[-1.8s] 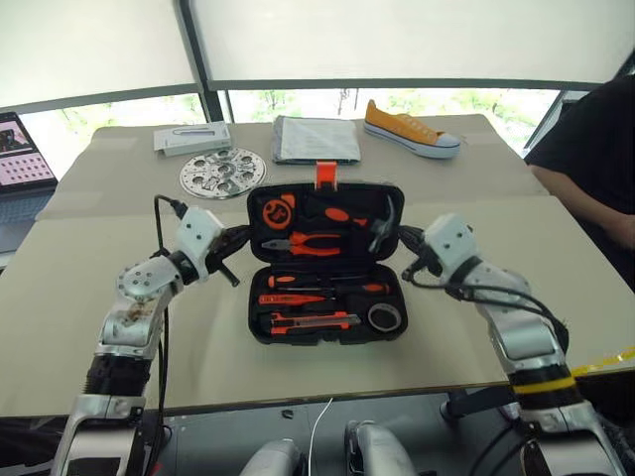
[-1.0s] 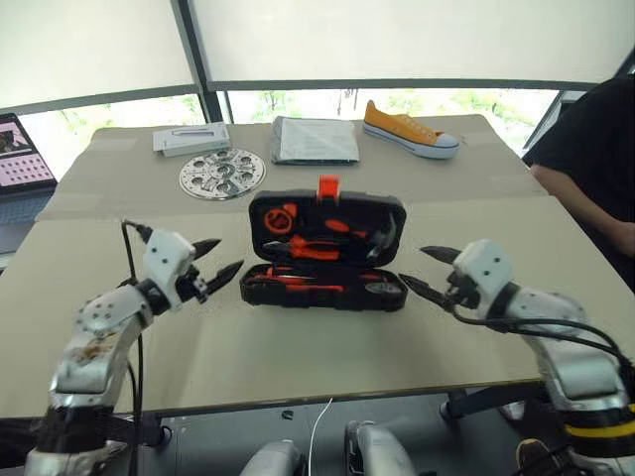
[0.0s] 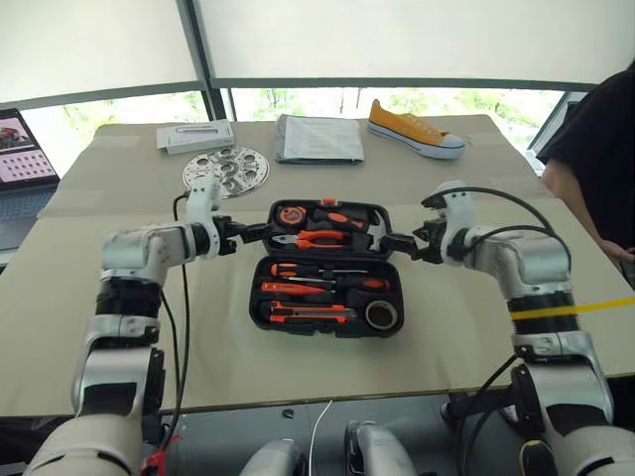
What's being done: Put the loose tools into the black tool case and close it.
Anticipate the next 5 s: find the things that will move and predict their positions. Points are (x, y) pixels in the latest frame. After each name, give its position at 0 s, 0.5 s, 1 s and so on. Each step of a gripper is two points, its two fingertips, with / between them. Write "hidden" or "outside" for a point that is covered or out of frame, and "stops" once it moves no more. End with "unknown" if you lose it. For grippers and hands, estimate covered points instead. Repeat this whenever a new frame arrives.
black tool case: (327, 270) (323, 269) (321, 263) (323, 256) (321, 269) (323, 288) (333, 294) (341, 294) stops
left gripper: (258, 227)/(275, 229) (266, 229)/(276, 233) (266, 223)/(271, 228) (255, 221)/(259, 226) (236, 238)/(246, 251) (215, 249)/(230, 268) (231, 242)/(237, 253) (259, 270)/(262, 277) (288, 273)/(289, 277) (304, 280)/(304, 284) (320, 287)/(319, 292)
right gripper: (412, 232)/(379, 240) (390, 226)/(376, 231) (383, 220)/(376, 230) (394, 214)/(388, 223) (408, 236)/(397, 250) (416, 299)/(405, 317) (400, 352)/(399, 356) (398, 320)/(397, 324) (404, 313)/(404, 317) (398, 327)/(398, 330) (393, 340)/(392, 343)

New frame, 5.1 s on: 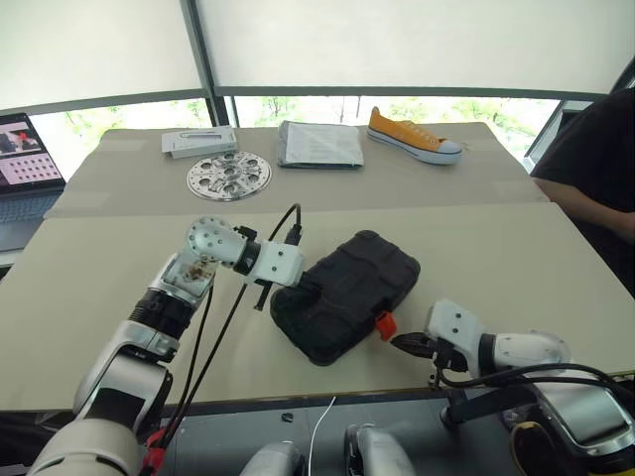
left gripper: (320, 287)/(319, 292) (328, 287)/(326, 292) (336, 288)/(334, 292) stops
right gripper: (391, 339)/(390, 342) (387, 320)/(386, 324) (383, 301)/(383, 306) (382, 302)/(376, 312) (382, 307)/(370, 321) (383, 308)/(362, 331) (379, 311)/(367, 324) (384, 310)/(366, 332) (388, 310)/(365, 341) (389, 311)/(371, 337) (384, 313)/(373, 327)

